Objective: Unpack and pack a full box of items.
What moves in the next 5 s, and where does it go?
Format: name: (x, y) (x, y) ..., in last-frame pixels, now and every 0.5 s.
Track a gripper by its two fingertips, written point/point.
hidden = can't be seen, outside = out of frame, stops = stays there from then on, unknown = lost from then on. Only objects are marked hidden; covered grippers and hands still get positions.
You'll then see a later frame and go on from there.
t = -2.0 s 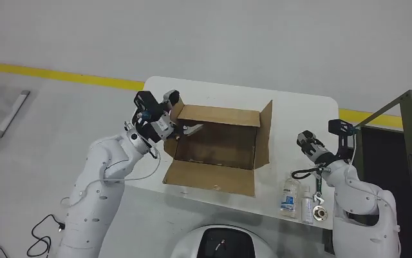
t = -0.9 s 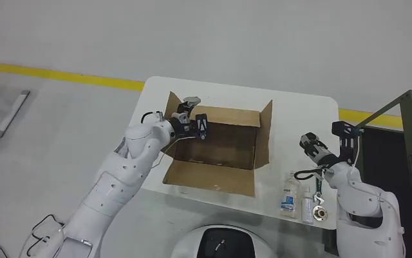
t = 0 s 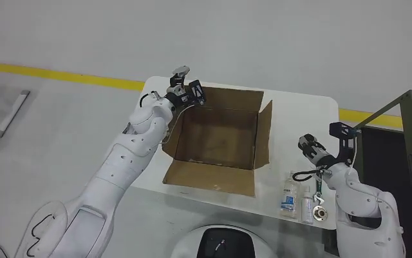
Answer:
robot's left gripper: (184, 65)/(198, 98) (188, 58)/(200, 91) (189, 63)/(199, 94) (187, 53)/(200, 86) (179, 41)/(202, 76) (165, 56)/(192, 95) (199, 83)/(212, 124) (201, 84)/(208, 120) (205, 62)/(215, 98) (208, 58)/(219, 93) (209, 57)/(218, 91)

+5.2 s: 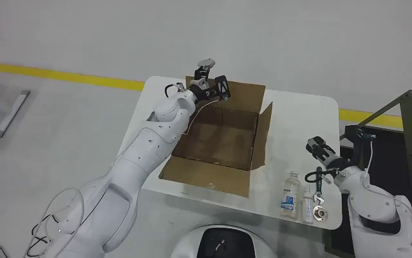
clear water bottle with blue label: (290, 196) (290, 196) (290, 196) (290, 196) (290, 196) (290, 196) (290, 196) (290, 196) (290, 196) (289, 195) (293, 183)
robot's right gripper: (308, 140)/(308, 140) (307, 140)/(307, 140) (310, 148)/(310, 148) (312, 156)/(313, 156) (306, 184)/(306, 184) (301, 185)/(301, 185) (290, 185)/(315, 197) (282, 189)/(307, 201) (277, 190)/(303, 203) (280, 193)/(296, 201) (284, 176)/(300, 185)

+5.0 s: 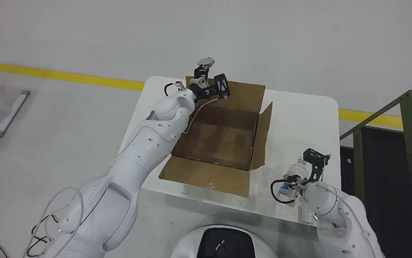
clear water bottle with blue label: (293, 183) (304, 166) (299, 151) (287, 143) (270, 143) (238, 141) (227, 141) (217, 140) (211, 140) (205, 140) (200, 140)
robot's left gripper: (209, 57)/(219, 90) (203, 47)/(216, 83) (168, 34)/(191, 68) (156, 36)/(180, 69) stops
robot's right gripper: (284, 176)/(300, 185) (294, 158)/(310, 167) (292, 142)/(307, 150) (279, 136)/(295, 143) (248, 139)/(264, 142) (229, 139)/(245, 142) (216, 140)/(233, 142) (210, 138)/(225, 142) (202, 134)/(215, 139) (196, 135)/(209, 140) (191, 133)/(211, 140)

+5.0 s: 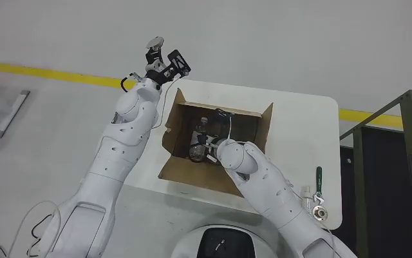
robot's left gripper: (156, 36)/(180, 69) (156, 36)/(180, 69) (156, 36)/(180, 69) (156, 36)/(180, 69) (156, 36)/(180, 69) (156, 38)/(180, 70) (149, 54)/(169, 84) (146, 55)/(166, 86) stops
robot's right gripper: (191, 133)/(211, 140) (188, 126)/(208, 132) (225, 114)/(226, 114) (278, 121)/(278, 121) (302, 139)/(303, 139) (328, 177)/(328, 177) (323, 187)/(323, 187) (328, 207)/(328, 207) (314, 211)/(330, 211) (302, 213)/(325, 214) (298, 212)/(319, 214)

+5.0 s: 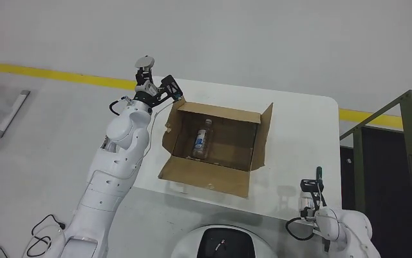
small white spray bottle: (308, 206) (306, 206) (310, 198) (337, 148) (308, 138) (261, 133) (236, 130) (227, 132) (216, 133) stops
robot's right gripper: (298, 212)/(319, 214) (297, 212)/(314, 213) (303, 204)/(315, 205) (324, 154)/(337, 157) (318, 147)/(331, 148) (250, 139)/(262, 138) (230, 138)/(241, 138) (217, 136)/(227, 136) (207, 136)/(217, 138) (206, 138)/(216, 141) (210, 142)/(217, 148)

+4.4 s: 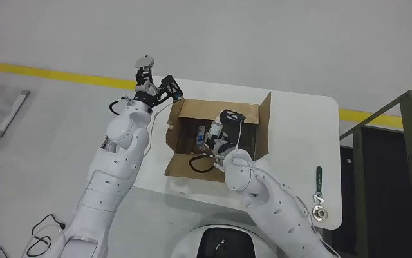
robot's right gripper: (206, 135)/(216, 137) (212, 142)/(220, 148) (212, 140)/(221, 144) (205, 135)/(227, 145) (216, 127)/(218, 127) (288, 129)/(288, 129) (309, 148)/(309, 148) (335, 175)/(335, 175) (333, 178)/(333, 178) (326, 181)/(328, 181) (317, 181)/(330, 183)

